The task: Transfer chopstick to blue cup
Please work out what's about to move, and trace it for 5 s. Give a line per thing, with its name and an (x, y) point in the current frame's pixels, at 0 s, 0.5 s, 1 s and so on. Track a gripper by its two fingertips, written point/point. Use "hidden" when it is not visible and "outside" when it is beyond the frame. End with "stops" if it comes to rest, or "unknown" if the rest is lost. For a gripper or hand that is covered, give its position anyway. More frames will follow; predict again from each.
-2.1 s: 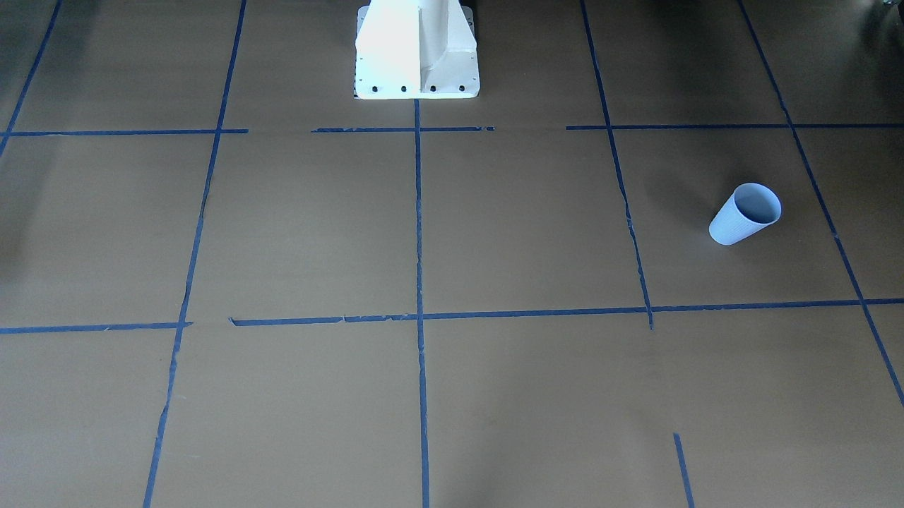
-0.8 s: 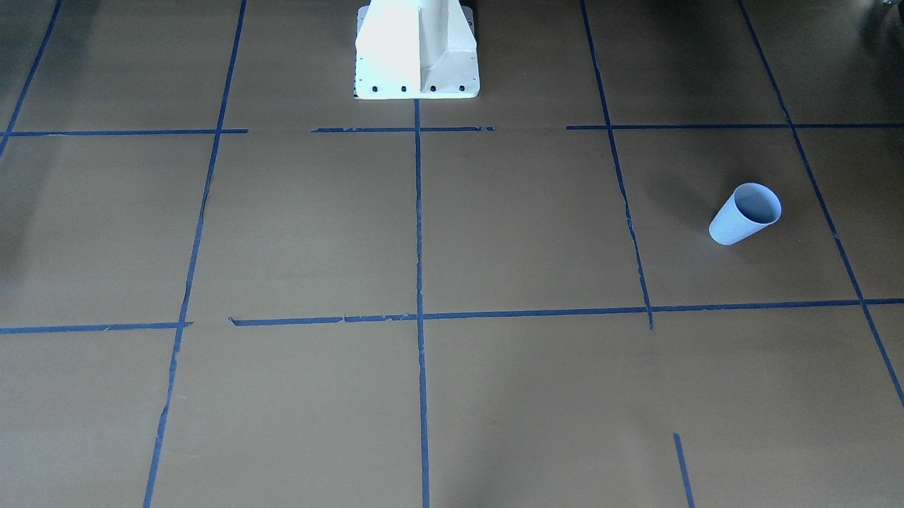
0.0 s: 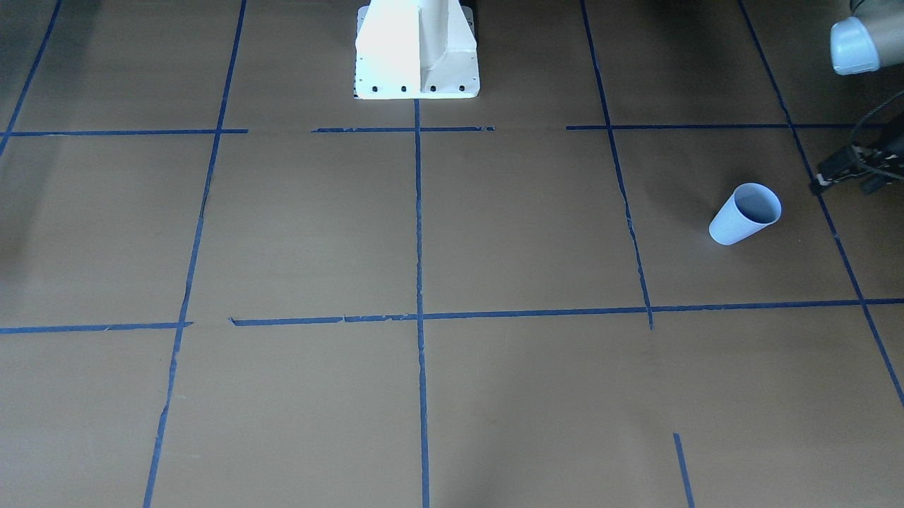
light blue cup: (744, 214) (744, 214) (744, 214) (744, 214) (715, 203) (641, 174) (548, 160) (461, 173) (422, 199) (418, 205) (417, 209)
robot's left gripper: (862, 191)/(815, 192) (812, 199)/(769, 201) (797, 204)/(754, 206) (781, 208)/(750, 210) (754, 200)/(752, 201) (708, 165)/(706, 166) (552, 146)/(550, 146) (475, 173)/(472, 173) (443, 193)/(441, 193) (438, 200)/(436, 200) (450, 199)/(425, 201)

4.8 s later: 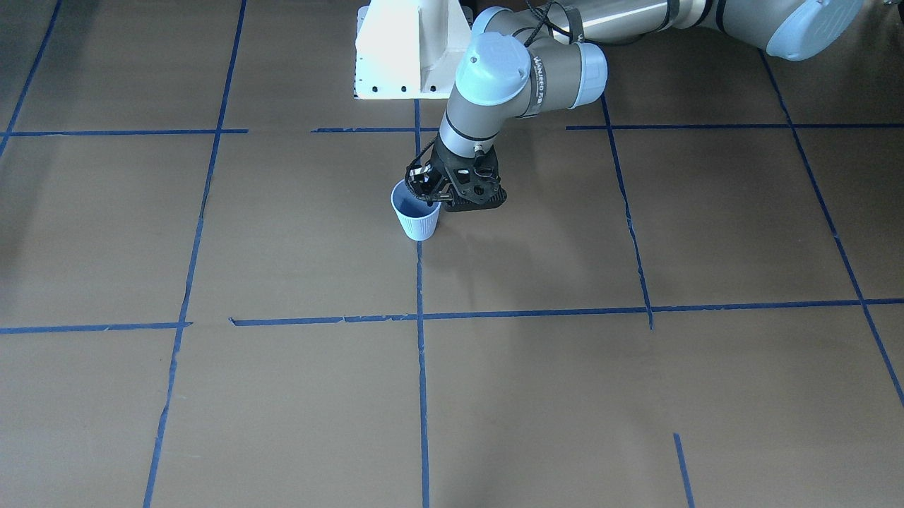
robot's left gripper: (445, 200)/(430, 202) (463, 193)/(416, 197) (501, 155)/(449, 158) (566, 135)/(512, 138) (591, 127)/(537, 130) (593, 127)/(539, 131) (593, 127)/(539, 131) (594, 127)/(539, 131) (598, 128)/(543, 133) (597, 127)/(544, 133) (592, 122)/(540, 128)

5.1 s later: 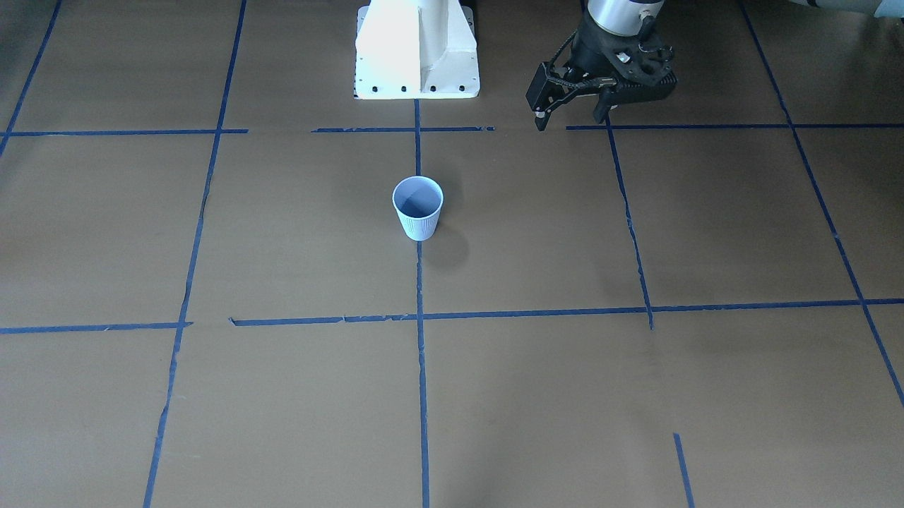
pink chopstick: hidden hidden hidden (66, 182) (158, 180) (293, 176) (406, 177) (414, 193) (422, 209) stops
robot's left gripper: (592, 121)/(539, 128) (596, 123)/(543, 130) (609, 125)/(557, 132) (677, 141)/(621, 145) (784, 157)/(720, 159) (854, 171)/(786, 173) (863, 172)/(794, 175) (870, 172)/(802, 176) (877, 173)/(808, 177) (884, 173)/(815, 177) outside/(875, 181)
robot's right gripper: outside outside outside outside (253, 173)/(245, 174) (378, 168)/(371, 168) (409, 181)/(403, 182) (420, 182)/(414, 182) (426, 181)/(405, 182) (418, 175)/(354, 179) (246, 185)/(173, 198)

